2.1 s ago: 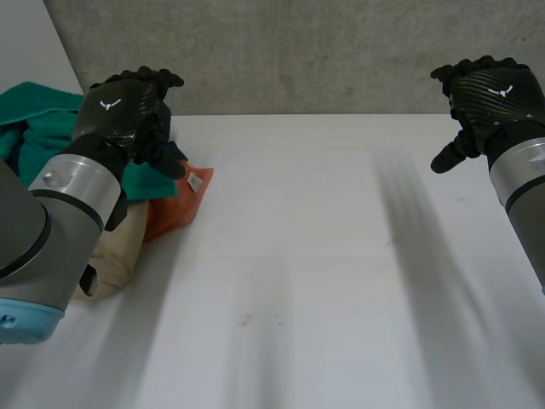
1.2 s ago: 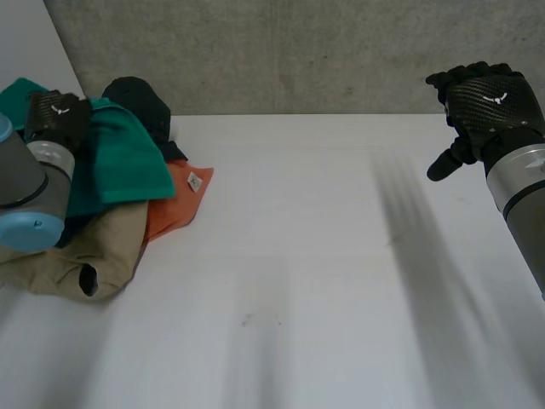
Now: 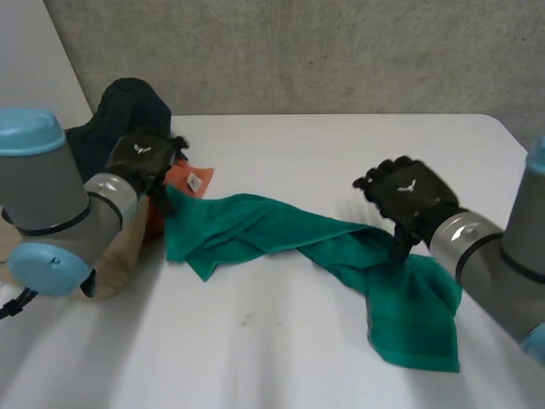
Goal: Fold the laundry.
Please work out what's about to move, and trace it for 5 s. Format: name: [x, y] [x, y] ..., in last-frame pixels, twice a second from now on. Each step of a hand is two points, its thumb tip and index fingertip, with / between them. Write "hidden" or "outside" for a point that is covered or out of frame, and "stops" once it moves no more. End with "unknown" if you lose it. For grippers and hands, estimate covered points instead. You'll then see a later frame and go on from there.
green towel: [328, 262] [328, 262] [328, 262] [328, 263] [331, 254] [330, 218] [311, 253] [311, 253] [304, 240] [297, 227] [294, 218]
dark navy shorts: [95, 158] [89, 150] [62, 143] [54, 145] stops
khaki shorts: [75, 232] [70, 226] [56, 221] stops
orange towel: [160, 198] [150, 196] [119, 177] [118, 179] [119, 181] [119, 181] [119, 181] [119, 181] hidden hidden hidden
left robot hand: [169, 212]/[185, 144] [138, 201]/[146, 164] [108, 173]/[113, 137] [165, 231]/[188, 169] [191, 235]/[205, 200] [184, 189]/[197, 151] [215, 214]/[227, 159] [241, 290]/[256, 241] [235, 240]/[250, 197] [229, 190]/[243, 153] [221, 155]/[234, 124]
right robot hand: [398, 257]/[357, 183] [393, 268]/[356, 195] [398, 251]/[360, 176] [429, 257]/[393, 184] [426, 273]/[408, 228] [508, 203]/[472, 164] [441, 245]/[414, 215] [436, 268]/[411, 239] [422, 269]/[395, 230] [409, 270]/[380, 222] [406, 250]/[380, 206]

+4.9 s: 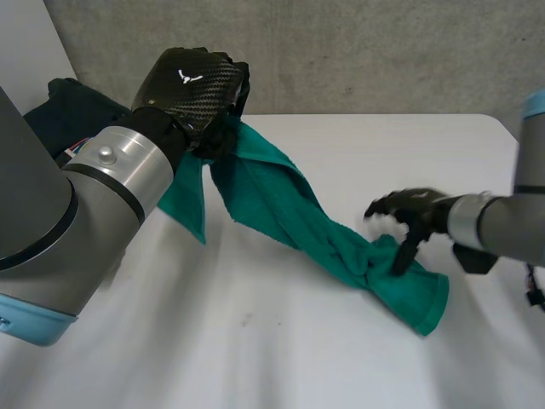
green towel: [291, 217] [315, 210] [332, 176] [321, 161] [326, 204] [318, 198] [321, 203] [321, 216] [309, 216] [310, 221] [330, 233]
left robot hand: [224, 150]/[238, 118] [218, 164]/[230, 138] [220, 163]/[233, 138] [214, 178]/[230, 150] [209, 214]/[223, 188] [184, 187]/[194, 163] [186, 166]/[194, 144] [194, 194]/[205, 166] [188, 234]/[204, 195] [185, 251]/[202, 210] [184, 236]/[200, 204]
right robot hand: [398, 270]/[367, 215] [436, 187]/[422, 164] [449, 164]/[433, 137] [439, 192]/[420, 161] [450, 224]/[432, 185] [507, 195]/[487, 164] [510, 168]/[492, 145] [477, 192]/[458, 168] [456, 231]/[436, 203] [453, 252]/[431, 223] [475, 245]/[452, 219]

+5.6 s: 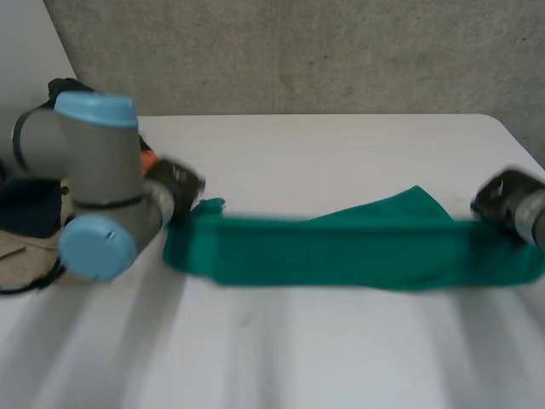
green towel: [353, 247] [349, 68] [330, 189] [332, 207] [342, 240] [339, 229] [333, 225] [326, 228] [320, 231] [314, 235] [308, 238]
left robot hand: [184, 218]/[198, 198] [166, 30]/[173, 7] [179, 219]/[190, 193] [165, 244]/[181, 213] [164, 253]/[181, 226] [191, 192]/[201, 155] [199, 188]/[210, 135] [198, 209]/[212, 146] [197, 229]/[213, 156] [217, 224]/[234, 147] [242, 211]/[260, 133]
right robot hand: [502, 236]/[477, 214] [523, 41]/[518, 10] [482, 236]/[465, 208] [515, 256]/[498, 230] [517, 245]/[497, 224] [478, 196]/[459, 160] [420, 198]/[401, 156] [347, 221]/[322, 183] [274, 244]/[243, 209] [284, 240]/[257, 192] [315, 229]/[293, 164]

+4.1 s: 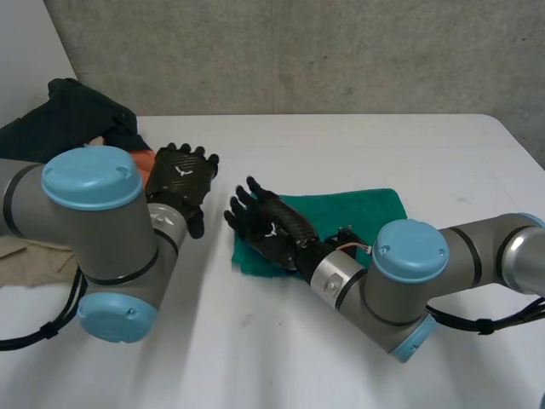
green towel: [318, 232] [313, 235] [307, 239] [304, 241] [303, 242] [300, 240] [329, 216] [424, 178] [494, 169] [496, 174] [496, 174]
dark navy shorts: [54, 145] [54, 145] [54, 145] [54, 145] [54, 145] [54, 145] [54, 145] [54, 145] [54, 145] [54, 145] [79, 133]
khaki shorts: [58, 218] [58, 218] [58, 218] [58, 218] [58, 218] [58, 218] [58, 218] [58, 218] [58, 218] [58, 218] [78, 211]
left robot hand: [197, 233]/[214, 158] [222, 221]/[239, 144] [247, 209]/[265, 130] [266, 209]/[286, 129] [274, 230]/[299, 147] [278, 245]/[308, 162] [282, 246]/[314, 163] [295, 244]/[332, 159] [308, 241]/[348, 152] [217, 201]/[244, 119] [109, 139]/[120, 83]
right robot hand: [260, 249]/[227, 215] [290, 238]/[264, 187] [321, 227]/[301, 158] [341, 233]/[327, 158] [345, 265]/[337, 199] [342, 274]/[338, 223] [370, 227]/[366, 194] [471, 174]/[469, 149] [539, 167]/[541, 145] outside [420, 224]/[388, 152]

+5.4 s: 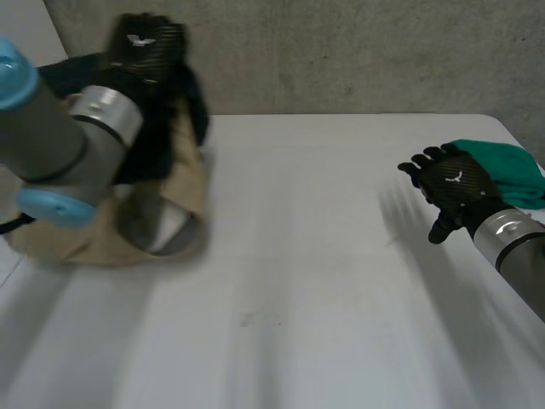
dark navy shorts: [129, 109] [312, 244] [295, 244] [361, 237] [405, 238] [389, 253] [386, 254] [385, 254] [384, 254] [384, 255] [371, 272]
khaki shorts: [118, 196] [234, 239] [234, 239] [228, 239] [206, 226] [79, 183] [71, 194] [61, 193] [61, 194] [63, 196] [65, 198]
orange towel: hidden [136, 167] [136, 167] [136, 167] [147, 174] [189, 201] [172, 183] [87, 94] [138, 142] [172, 175] [172, 175]
gray towel: hidden [68, 206] [68, 206] [68, 206] [68, 206] [68, 206] hidden [81, 204] [75, 207] stops
left robot hand: [170, 98]/[185, 60] [305, 218]/[347, 158] [195, 252]/[221, 167] [229, 271]/[260, 196] [208, 214]/[216, 165] [77, 129]/[63, 39] [175, 205]/[192, 144] [47, 89]/[48, 52] [118, 157]/[122, 98] [270, 259]/[283, 210] [278, 242]/[289, 203]
right robot hand: [434, 238]/[402, 167] [444, 238]/[412, 166] [362, 240]/[311, 167] [463, 198]/[441, 163] [514, 199]/[497, 173] [489, 215]/[470, 186] [482, 227]/[462, 196] [476, 237]/[453, 205] [471, 241]/[448, 207] [468, 237]/[443, 202] [394, 282]/[370, 244]

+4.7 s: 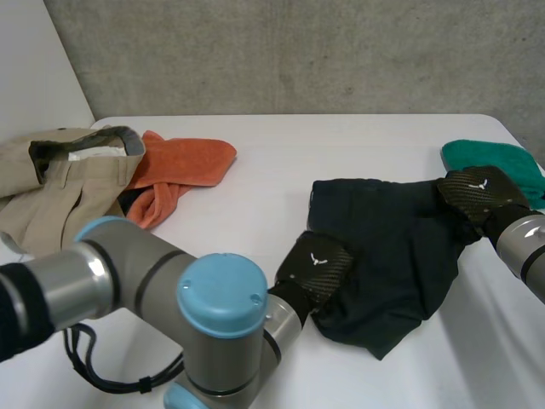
dark navy shorts: [385, 256] [361, 283] [362, 278] [362, 279] [349, 241] [297, 97] [302, 134] [307, 171] [316, 209] [345, 256] [341, 68]
left robot hand: [339, 297]/[355, 262] [237, 205]/[245, 164] [232, 318]/[240, 232] [241, 304]/[251, 250] [247, 292]/[259, 264] outside outside outside [245, 195]/[261, 162] [234, 309]/[258, 271] outside
right robot hand: [467, 234]/[441, 199] [345, 314]/[322, 274] [390, 288]/[351, 193] [373, 243]/[345, 185] [359, 207]/[340, 179] outside outside outside [412, 260]/[397, 229] [468, 254]/[434, 224] outside

